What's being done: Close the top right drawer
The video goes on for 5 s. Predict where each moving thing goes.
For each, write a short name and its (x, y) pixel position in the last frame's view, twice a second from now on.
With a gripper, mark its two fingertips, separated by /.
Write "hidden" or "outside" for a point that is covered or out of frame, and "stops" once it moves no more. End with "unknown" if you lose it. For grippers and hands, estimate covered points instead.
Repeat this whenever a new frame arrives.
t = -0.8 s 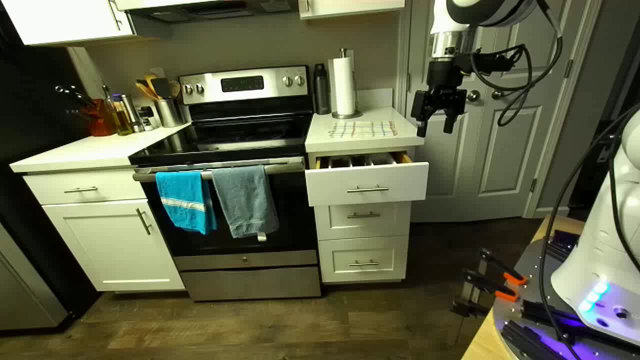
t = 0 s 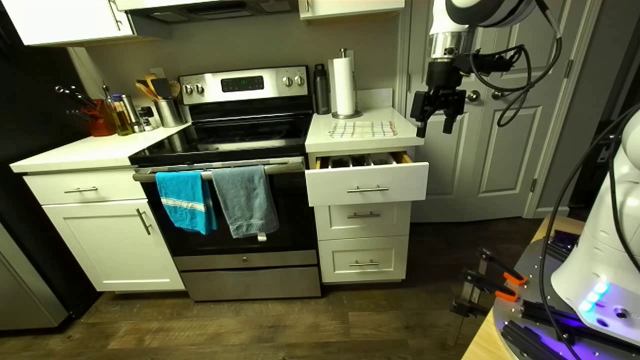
black robot gripper: (421, 136)/(447, 133) (390, 147)/(414, 143) (366, 157)/(390, 152) (346, 167)/(369, 162) (327, 177)/(349, 171) (325, 177)/(347, 171) (323, 178)/(345, 172) (320, 175)/(342, 169) (313, 171)/(335, 166) stops

